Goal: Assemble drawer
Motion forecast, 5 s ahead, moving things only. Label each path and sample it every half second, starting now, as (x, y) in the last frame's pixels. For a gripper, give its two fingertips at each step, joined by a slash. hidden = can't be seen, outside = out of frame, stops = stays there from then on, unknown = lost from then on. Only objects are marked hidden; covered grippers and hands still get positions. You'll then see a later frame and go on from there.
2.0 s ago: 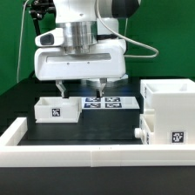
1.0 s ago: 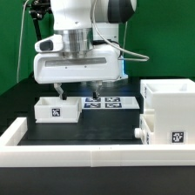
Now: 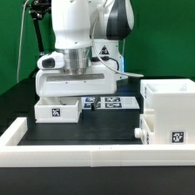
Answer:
small white drawer with knob: (58, 109) (58, 110) (58, 110) (61, 107) (65, 99) (69, 101) (82, 105) (86, 107) (91, 109) (95, 111) (106, 112)
gripper: (65, 111)/(90, 110) (73, 111)/(83, 111) (77, 111)/(79, 111) (80, 107)/(81, 107) (84, 98)/(85, 98) (83, 99)/(85, 98) (84, 102)/(84, 101) (81, 102)/(81, 101) (83, 106)/(83, 105) (85, 108)/(85, 107) (100, 110)/(100, 109)

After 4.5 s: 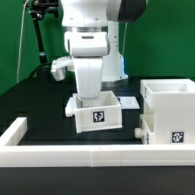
small white drawer with knob: (95, 111) (106, 112) (117, 113) (127, 115) (131, 115) (133, 115) stops
gripper: (85, 108)/(85, 107) (100, 110)/(100, 109) (110, 111)/(110, 110) (116, 111)/(116, 110) (121, 111)/(121, 110) (124, 111)/(124, 110) (123, 115)/(122, 108) (119, 104)/(118, 94) (95, 91)/(96, 82) (83, 99)/(85, 88) (77, 118)/(81, 105)

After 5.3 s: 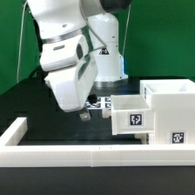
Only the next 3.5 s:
small white drawer with knob: (133, 114) (137, 114) (142, 113) (144, 113) (144, 113) (145, 113) (157, 112) (166, 112)
gripper: (88, 118)/(93, 104) (109, 115)/(113, 101) (110, 114)/(117, 100) (109, 116)/(117, 101) (107, 114)/(108, 100) (109, 114)/(110, 100) (125, 114)/(125, 99) (131, 114)/(133, 100)

